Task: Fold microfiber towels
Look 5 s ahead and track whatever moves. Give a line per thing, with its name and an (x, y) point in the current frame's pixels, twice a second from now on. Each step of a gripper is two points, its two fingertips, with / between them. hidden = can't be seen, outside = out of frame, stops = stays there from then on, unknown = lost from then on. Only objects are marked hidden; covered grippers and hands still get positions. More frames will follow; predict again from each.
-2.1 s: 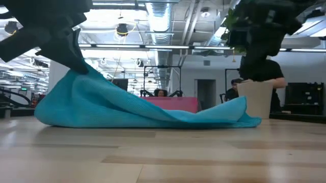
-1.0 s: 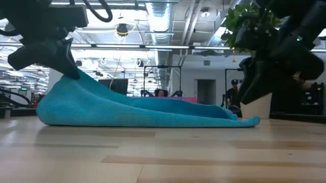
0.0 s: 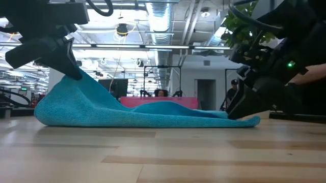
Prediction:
robot's right gripper: (229, 119)/(228, 112) (232, 123)/(230, 116) (230, 118)/(230, 116) (232, 117)/(230, 112) (237, 122)/(232, 113) (240, 122)/(235, 115) (232, 119)/(228, 112) (234, 124)/(230, 117) (234, 122)/(232, 119) (228, 115)/(228, 115) (222, 111)/(222, 111)

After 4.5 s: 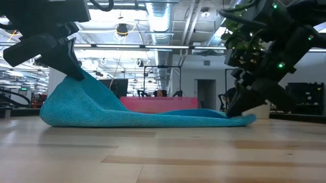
turquoise microfiber towel: (129, 112) (129, 113) (129, 113) (130, 114) (131, 116) (132, 116) (132, 116) (132, 116) (132, 116) (138, 115) (147, 113)
robot's left gripper: (82, 79)/(82, 79) (79, 81)/(79, 81) (76, 83)/(76, 83) (73, 87)/(73, 87) (69, 94)/(69, 94) (71, 95)/(71, 95) (72, 94)/(71, 95) (72, 94)/(72, 95) (72, 94)/(71, 95) (73, 94)/(72, 94) (81, 93)/(81, 93)
robot's right gripper: (228, 115)/(228, 115) (222, 111)/(222, 111) (222, 113)/(222, 111) (219, 110)/(220, 107) (208, 99)/(209, 98) (211, 105)/(213, 104) (214, 110)/(216, 109) (213, 111)/(214, 110) (210, 111)/(211, 110) (210, 104)/(210, 104) (223, 95)/(223, 95)

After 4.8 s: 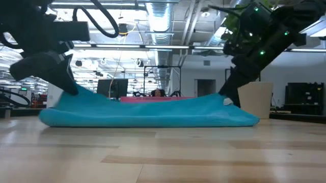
turquoise microfiber towel: (147, 112) (149, 115) (150, 118) (152, 120) stops
robot's left gripper: (76, 93)/(76, 94) (81, 95)/(81, 95) (77, 96)/(76, 100) (81, 80)/(81, 89) (93, 98)/(96, 103) (87, 110)/(90, 115) (102, 76)/(104, 76) (78, 95)/(77, 91) (69, 125)/(71, 126) (83, 86)/(84, 80) (98, 106)/(101, 104)
robot's right gripper: (220, 94)/(220, 94) (226, 106)/(226, 106) (222, 105)/(223, 105) (211, 78)/(214, 80) (213, 99)/(215, 100) (217, 120)/(219, 120) (208, 83)/(210, 85) (213, 108)/(214, 109) (217, 124)/(219, 124) (205, 85)/(206, 87) (175, 104)/(176, 104)

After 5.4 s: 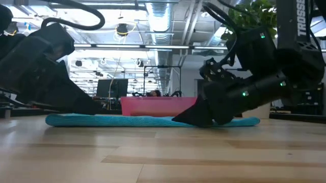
robot's left gripper: (96, 113)/(98, 111) (95, 116)/(96, 115) (91, 123)/(92, 123) (91, 124)/(92, 123) (92, 123)/(93, 123) (98, 104)/(99, 100) (102, 106)/(105, 107) (101, 123)/(106, 125) (104, 116)/(108, 116) (109, 100)/(114, 101) (107, 116)/(113, 118)
robot's right gripper: (174, 126)/(176, 125) (161, 77)/(164, 78) (137, 107)/(141, 107) (134, 100)/(138, 101) (117, 102)/(122, 102) (120, 118)/(124, 118) (117, 80)/(121, 82) (126, 106)/(131, 106) (126, 122)/(130, 121) (125, 105)/(130, 105) (146, 116)/(150, 116)

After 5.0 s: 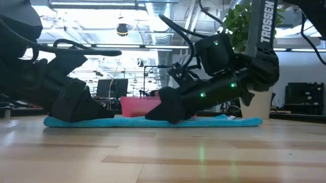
turquoise microfiber towel: (152, 121) (154, 121) (155, 121) (156, 121) (160, 121) stops
robot's left gripper: (107, 116)/(113, 118) (119, 93)/(125, 92) (122, 107)/(129, 109) (112, 117)/(118, 119) (114, 114)/(120, 116) (130, 103)/(133, 102) (129, 118)/(133, 120) (130, 77)/(132, 73) (130, 67)/(131, 60) (124, 38)/(124, 28) (121, 65)/(121, 59)
robot's right gripper: (146, 116)/(150, 116) (150, 122)/(154, 121) (149, 100)/(153, 101) (159, 107)/(163, 107) (176, 117)/(179, 117) (204, 107)/(206, 107) (215, 121)/(217, 121) (236, 93)/(236, 96) (258, 80)/(253, 93) (273, 80)/(263, 81) (273, 111)/(260, 106)

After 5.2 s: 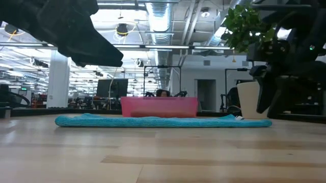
turquoise microfiber towel: (162, 121) (162, 121) (165, 121) (165, 121) (165, 121) (165, 121) (160, 119) (157, 117) (155, 118) (152, 119) (149, 120)
robot's left gripper: (122, 65)/(122, 59) (121, 66)/(121, 60) (120, 68)/(119, 62) (119, 71)/(117, 65) (115, 78)/(113, 74) (112, 83)/(110, 80) (112, 83)/(109, 81) (112, 83)/(110, 80) (112, 83)/(110, 80) (112, 83)/(109, 80) (100, 88)/(94, 82)
robot's right gripper: (270, 118)/(259, 112) (270, 132)/(259, 125) (272, 128)/(267, 125) (268, 111)/(259, 108) (272, 131)/(264, 126) (264, 121)/(264, 120) (222, 79)/(221, 78) (205, 86)/(204, 85) (196, 101)/(195, 100) (188, 95)/(185, 93) (178, 92)/(177, 91)

